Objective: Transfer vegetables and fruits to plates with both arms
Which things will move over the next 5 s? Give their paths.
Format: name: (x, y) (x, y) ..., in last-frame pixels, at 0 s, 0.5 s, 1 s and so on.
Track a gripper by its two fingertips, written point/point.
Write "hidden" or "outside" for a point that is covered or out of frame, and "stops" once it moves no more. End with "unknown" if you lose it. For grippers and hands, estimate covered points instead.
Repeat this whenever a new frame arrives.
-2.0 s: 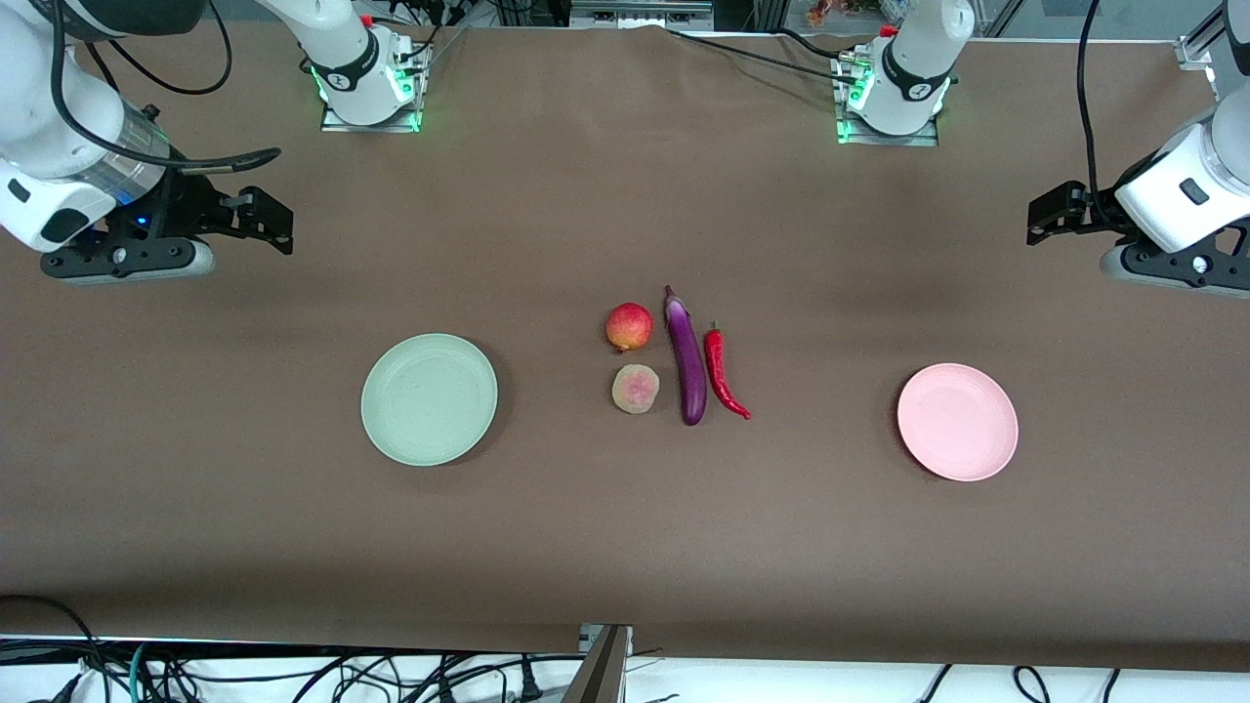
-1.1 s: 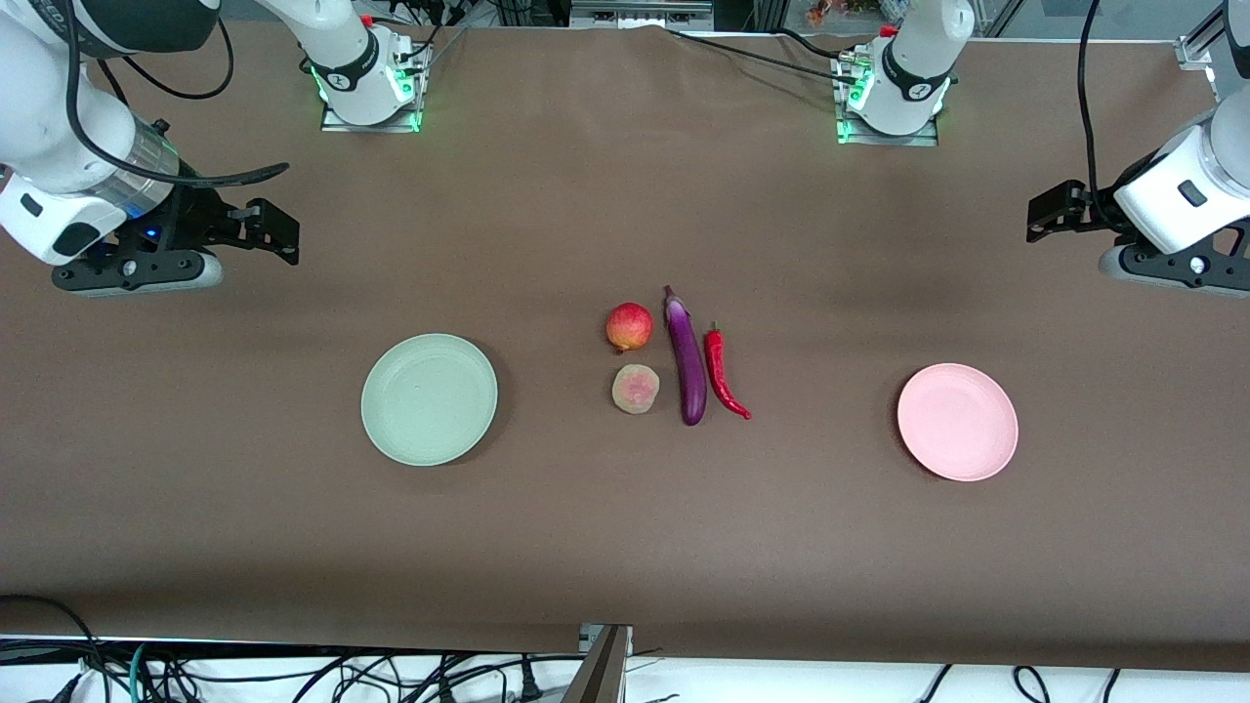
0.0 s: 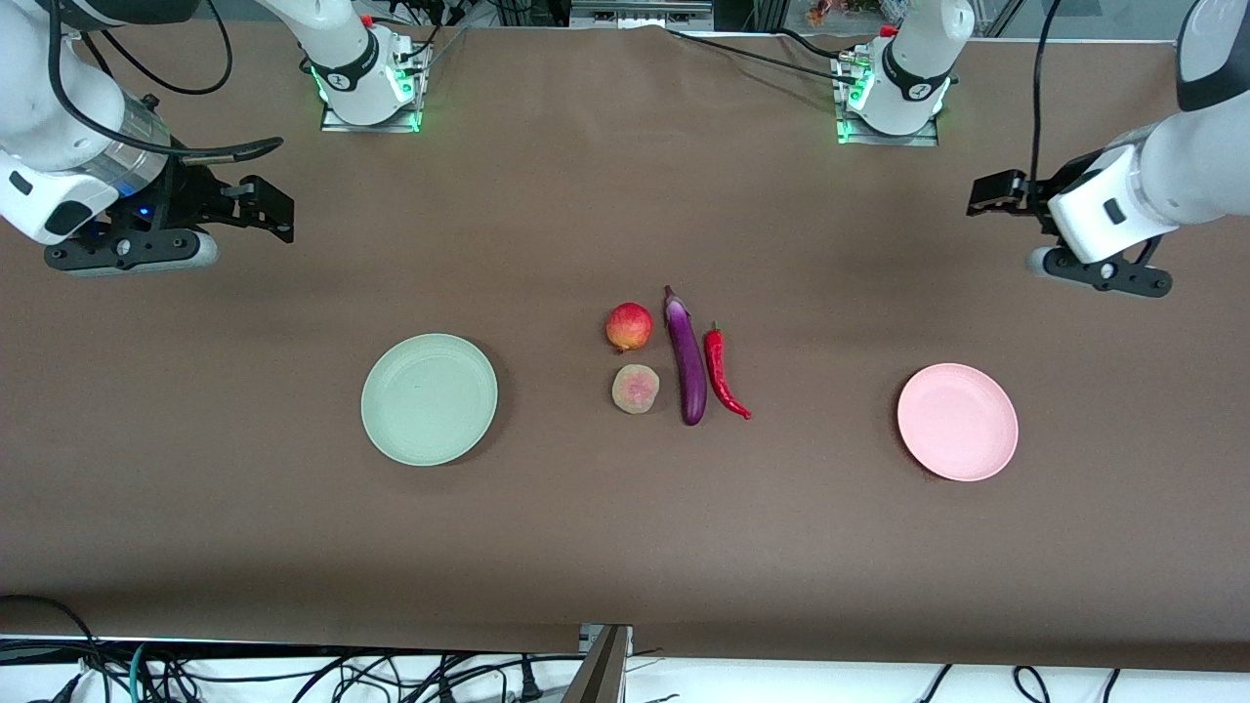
red chili pepper: (721, 375) (721, 375) (721, 375) (721, 376) (721, 376) (724, 378) (743, 382) (878, 394) (967, 409) (964, 424) (937, 412)
robot's left gripper: (975, 207)/(1044, 223) (872, 291)/(933, 302) (731, 329)/(786, 336) (703, 347)/(752, 356) (708, 349)/(741, 355) (707, 352)/(737, 357) (727, 357)/(740, 359) (865, 358)/(879, 361) (961, 375)/(975, 378) (960, 397)/(975, 400) (944, 395)/(987, 403)
robot's right gripper: (211, 244)/(288, 237) (209, 244)/(287, 237) (209, 243)/(286, 237) (209, 243)/(286, 237) (209, 243)/(286, 237) (208, 243)/(286, 237) (210, 246)/(288, 239) (252, 288)/(322, 282) (385, 307)/(448, 308) (533, 296)/(588, 313) (587, 314)/(635, 334)

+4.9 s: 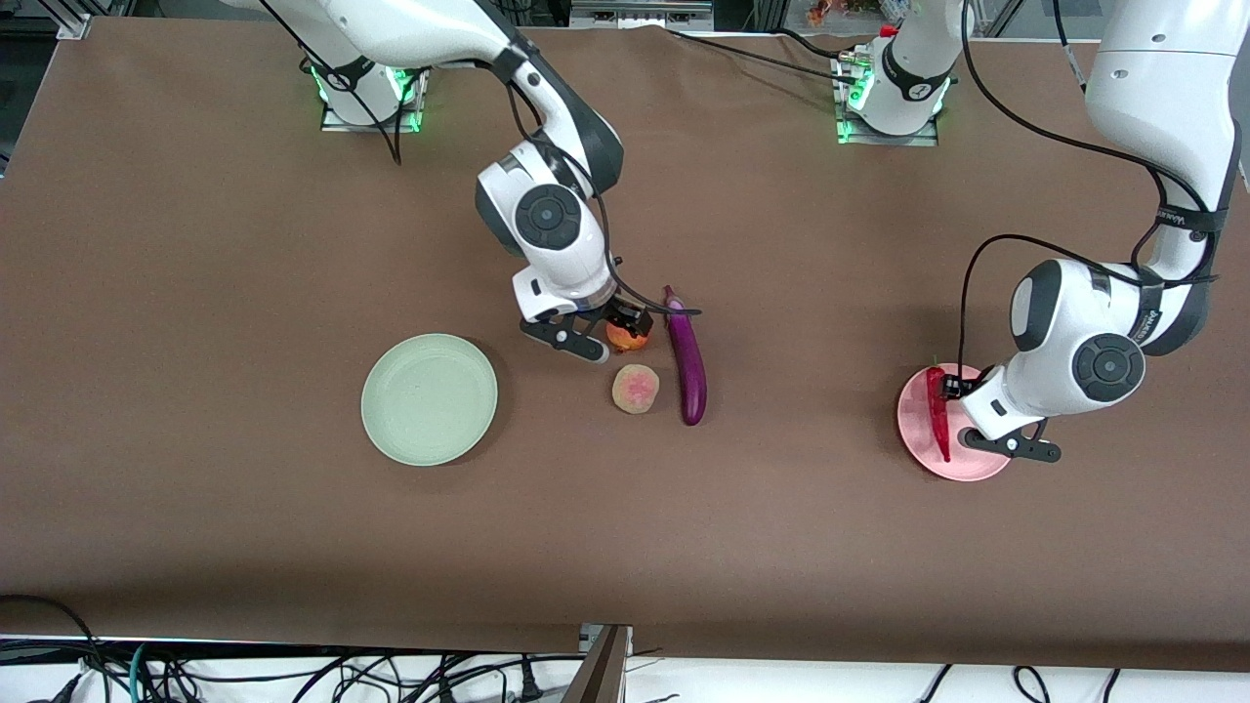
red pomegranate: (629, 326) (629, 326) (629, 326) (627, 330) (525, 342) (426, 371) (428, 363) stops
purple eggplant: (685, 357) (685, 357) (685, 357) (685, 357) (685, 357) (685, 357) (689, 358) (693, 359) (749, 356) (848, 362) (932, 379)
robot's left gripper: (945, 395)/(984, 402) (938, 394)/(993, 404) (936, 393)/(991, 404) (911, 380)/(966, 394) (815, 355)/(867, 366) (703, 359)/(753, 366) (674, 362)/(718, 367) (686, 373)/(705, 375) (736, 375)/(757, 376) (843, 377)/(865, 379) (943, 394)/(967, 401)
robot's right gripper: (584, 314)/(633, 333) (594, 312)/(640, 333) (606, 311)/(650, 331) (608, 316)/(644, 332) (506, 327)/(548, 340) (402, 361)/(446, 367) (392, 380)/(440, 387) (405, 376)/(457, 386) (528, 356)/(576, 379) (612, 359)/(658, 378) (611, 370)/(658, 385)

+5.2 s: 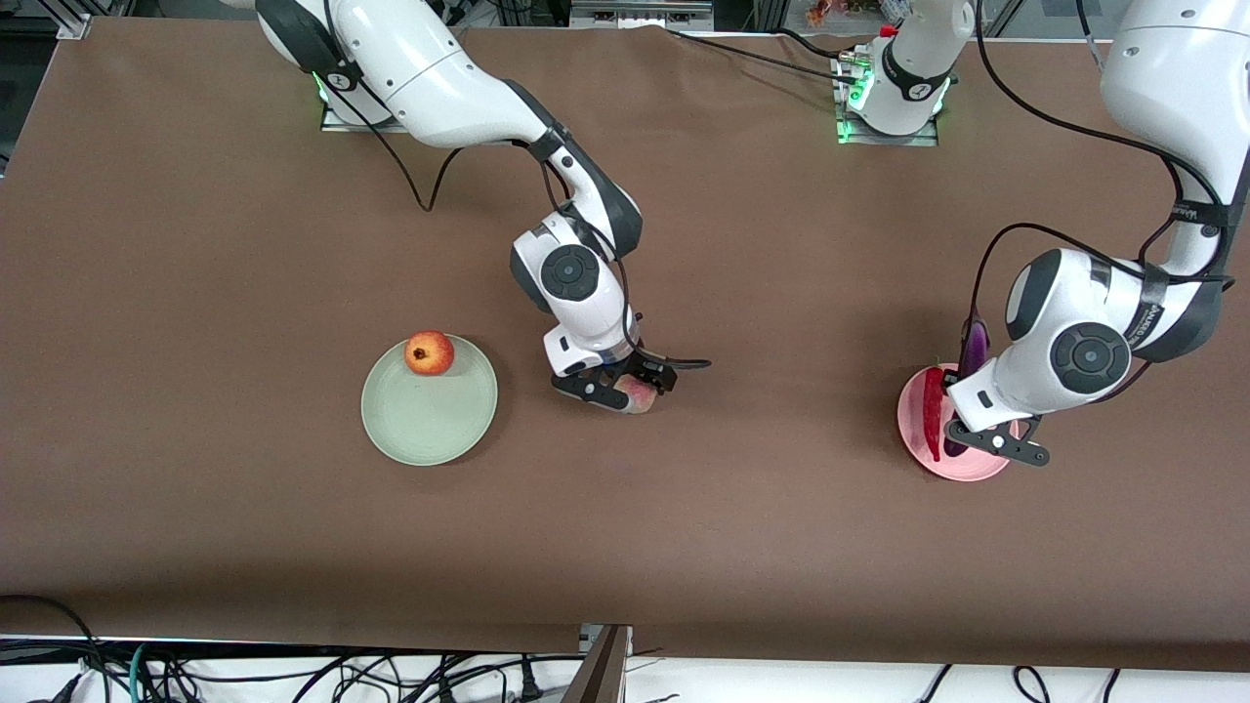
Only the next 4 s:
pale pink peach: (635, 389) (633, 391) (598, 402) (477, 405) (458, 393) stops
robot's left gripper: (957, 397)/(981, 404) (961, 405)/(985, 412) (947, 402)/(1003, 418) (952, 404)/(1010, 422) (985, 348)/(1057, 364) (1043, 268)/(1128, 281) (1028, 242)/(1109, 251) stops
robot's right gripper: (613, 375)/(659, 390) (615, 382)/(653, 393) (581, 391)/(620, 401) (447, 398)/(492, 401) (433, 389)/(474, 390) (393, 398)/(447, 403) (343, 366)/(406, 372) (247, 247)/(321, 250) (168, 221)/(245, 216)

